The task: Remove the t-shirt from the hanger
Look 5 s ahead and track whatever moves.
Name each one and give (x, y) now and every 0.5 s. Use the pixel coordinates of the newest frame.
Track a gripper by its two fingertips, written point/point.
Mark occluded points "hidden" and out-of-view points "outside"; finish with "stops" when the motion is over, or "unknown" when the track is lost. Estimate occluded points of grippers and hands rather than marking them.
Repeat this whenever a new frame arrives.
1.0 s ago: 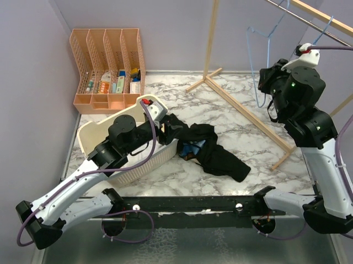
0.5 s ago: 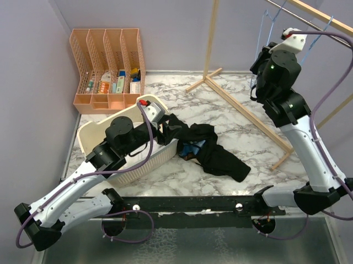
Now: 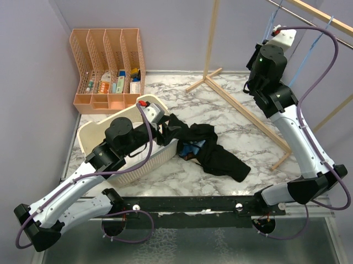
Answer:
black t-shirt: (208, 150) (208, 150) (208, 150) (208, 150) (208, 150) (208, 150) (207, 147) (203, 142) (196, 109) (153, 98) (146, 130)
robot's left gripper: (172, 118)/(181, 126) (174, 119)/(183, 127) (175, 120)/(184, 128) (179, 121)/(188, 130) (199, 128)/(207, 140) (199, 141)/(212, 155) (202, 147)/(210, 154) (205, 148)/(206, 149) (193, 95)/(193, 96) (140, 90)/(141, 90) (133, 127)/(154, 134)
robot's right gripper: (261, 52)/(261, 52) (261, 53)/(261, 53) (257, 51)/(261, 53) (258, 49)/(273, 54) (290, 99)/(305, 90) (282, 130)/(296, 119) (279, 136)/(294, 125) (276, 138)/(290, 126) (253, 138)/(265, 126) (238, 139)/(247, 128) (225, 139)/(234, 131)

